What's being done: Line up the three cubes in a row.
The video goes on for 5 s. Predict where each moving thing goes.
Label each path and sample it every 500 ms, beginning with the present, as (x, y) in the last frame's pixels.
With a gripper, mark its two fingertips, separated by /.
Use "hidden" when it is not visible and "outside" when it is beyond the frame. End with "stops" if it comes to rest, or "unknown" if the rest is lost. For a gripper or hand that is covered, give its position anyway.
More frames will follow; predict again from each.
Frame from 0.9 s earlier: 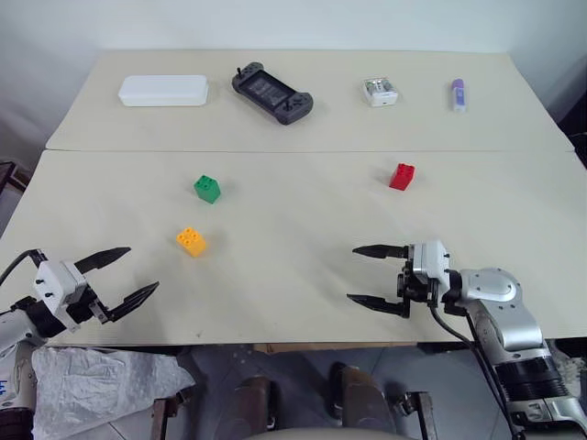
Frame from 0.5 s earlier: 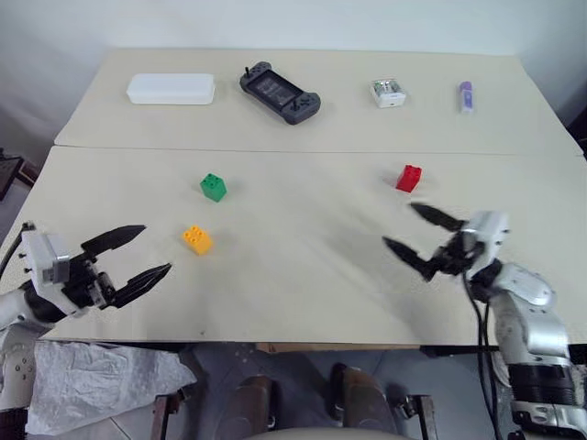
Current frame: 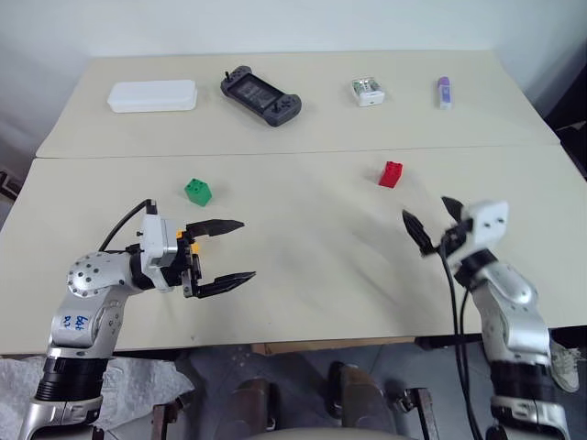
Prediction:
red toy brick: (391, 174) (393, 173) (385, 179) (343, 203) (331, 228) (332, 231) (333, 235) (329, 236) (332, 236) (337, 236) (338, 236)
green toy brick: (198, 192) (197, 191) (194, 192) (194, 192) (199, 190) (202, 190) (206, 189) (201, 190) (203, 189) (238, 178) (269, 227)
left gripper: (245, 225)/(256, 272) (253, 231)/(262, 279) (250, 235)/(259, 282) (234, 239)/(244, 286) (199, 247)/(215, 288) (140, 261)/(167, 290) (82, 274)/(120, 291) (152, 189)/(186, 206) (189, 173)/(213, 186) (238, 163)/(248, 181) (275, 213)/(278, 232)
right gripper: (442, 196)/(403, 210) (424, 158)/(395, 163) (393, 169)/(377, 178) (347, 190)/(338, 208) (332, 212)/(330, 238) (339, 210)/(337, 246) (345, 207)/(344, 254) (352, 204)/(348, 253) (360, 203)/(351, 251) (386, 203)/(373, 249) (412, 220)/(399, 264)

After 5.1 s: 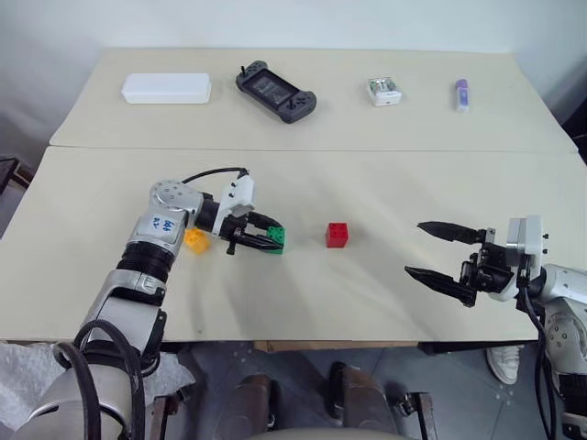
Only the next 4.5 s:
yellow toy brick: (194, 239) (195, 239) (192, 239) (188, 242) (186, 242) (191, 242) (222, 233) (230, 232) (220, 232) (218, 233)
left gripper: (282, 226)/(283, 246) (279, 209)/(280, 235) (272, 188)/(271, 222) (225, 196)/(235, 227) (187, 215)/(208, 241) (179, 225)/(203, 247) (219, 220)/(230, 242) (230, 221)/(236, 241) (208, 217)/(215, 245) (186, 213)/(194, 251)
right gripper: (416, 225)/(405, 268) (408, 225)/(396, 268) (398, 225)/(387, 268) (372, 225)/(367, 271) (352, 227)/(352, 276) (345, 228)/(345, 279) (361, 230)/(357, 279) (374, 233)/(365, 281) (382, 230)/(373, 276) (387, 225)/(378, 270)

